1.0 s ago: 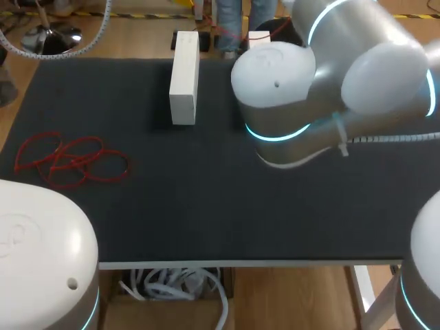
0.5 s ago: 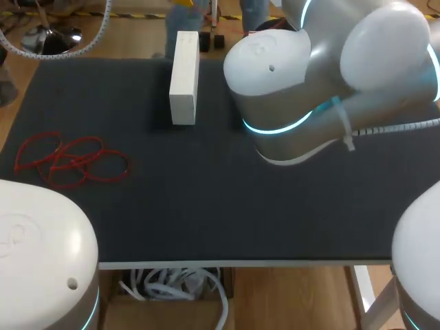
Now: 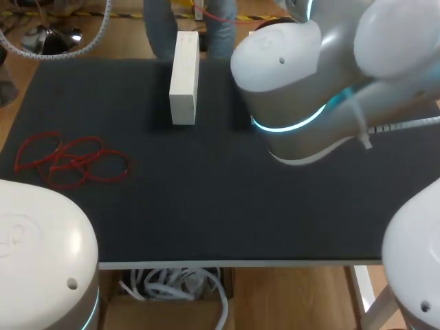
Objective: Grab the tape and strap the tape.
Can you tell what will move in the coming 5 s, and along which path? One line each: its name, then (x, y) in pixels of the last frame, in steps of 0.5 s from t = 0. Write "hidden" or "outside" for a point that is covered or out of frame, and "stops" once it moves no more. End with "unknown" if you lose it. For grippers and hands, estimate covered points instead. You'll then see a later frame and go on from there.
red zip tie: (238, 18) (236, 15) (232, 11) (224, 10) (215, 10) (207, 9) hidden hidden hidden hidden hidden

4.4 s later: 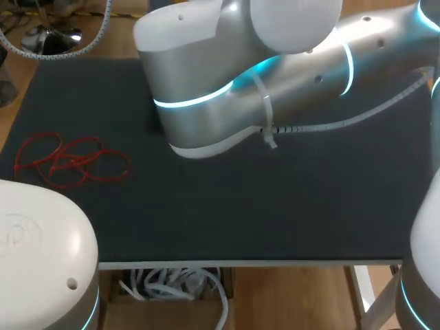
red zip tie: hidden hidden hidden hidden hidden hidden hidden hidden (184, 38) (156, 69) (128, 100)
robot's left gripper: outside outside outside outside outside outside outside outside (175, 11) (116, 67) (67, 117)

